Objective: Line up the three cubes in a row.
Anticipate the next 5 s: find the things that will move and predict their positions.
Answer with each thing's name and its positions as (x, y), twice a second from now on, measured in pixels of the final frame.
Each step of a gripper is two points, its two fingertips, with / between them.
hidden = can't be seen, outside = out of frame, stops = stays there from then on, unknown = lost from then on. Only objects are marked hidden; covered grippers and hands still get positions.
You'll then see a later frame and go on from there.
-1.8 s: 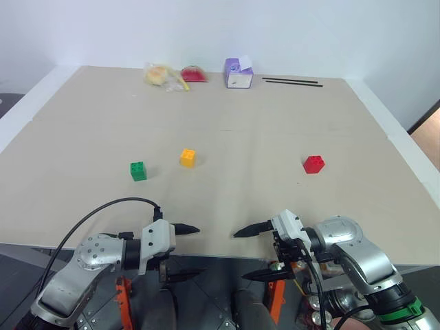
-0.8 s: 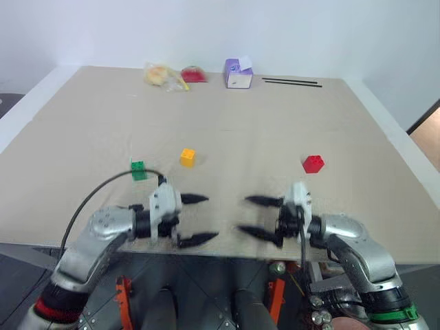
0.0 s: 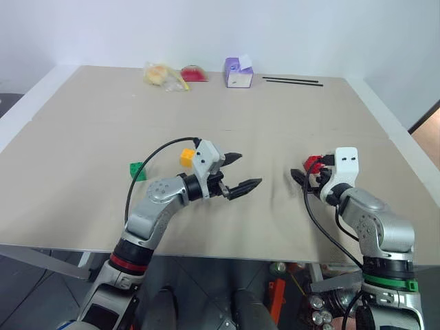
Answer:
red cube: (313, 164) (312, 163) (310, 161) (292, 172) (271, 192) (262, 202) stops
green cube: (138, 171) (138, 171) (138, 171) (138, 171) (138, 171) (138, 171) hidden (138, 171) (138, 171) (136, 171) (155, 179)
left gripper: (243, 155)/(263, 179) (243, 154)/(263, 179) (244, 154)/(264, 178) (233, 165)/(249, 193) (222, 182)/(232, 214) (214, 187)/(224, 219) (171, 168)/(196, 180) (130, 162)/(164, 160) (122, 168)/(152, 165) (125, 170)/(145, 168) (148, 176)/(161, 179)
right gripper: (317, 160)/(291, 170) (317, 157)/(296, 167) (317, 155)/(301, 165) (298, 166)/(287, 177) (273, 184)/(269, 200) (256, 189)/(260, 214) (235, 160)/(234, 188) (218, 141)/(213, 168) (213, 139)/(208, 167) (212, 138)/(208, 166) (224, 146)/(221, 174)

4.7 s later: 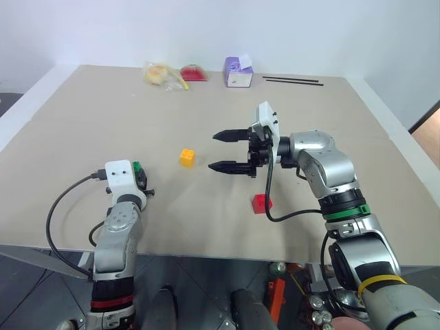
green cube: (135, 171) (168, 184) (201, 197) (221, 205) stops
yellow cube: (188, 158) (188, 158) (188, 158) (188, 158) (188, 158) hidden (188, 158) (187, 158) (187, 165) (186, 185) (186, 202)
left gripper: (126, 170)/(142, 168) (162, 180)/(174, 186) (198, 191)/(206, 203) (220, 196)/(226, 214) (223, 189)/(228, 217) (212, 149)/(233, 169) (179, 155)/(207, 159) (175, 159)/(197, 161) (179, 166)/(192, 170) (180, 183)/(189, 193) (183, 197)/(186, 212)
right gripper: (212, 138)/(208, 166) (232, 151)/(230, 180) (252, 164)/(252, 195) (265, 173)/(265, 204) (264, 175)/(264, 206) (261, 155)/(257, 186) (252, 145)/(247, 175) (250, 140)/(243, 168) (250, 142)/(243, 169) (249, 157)/(247, 186) (248, 169)/(250, 200)

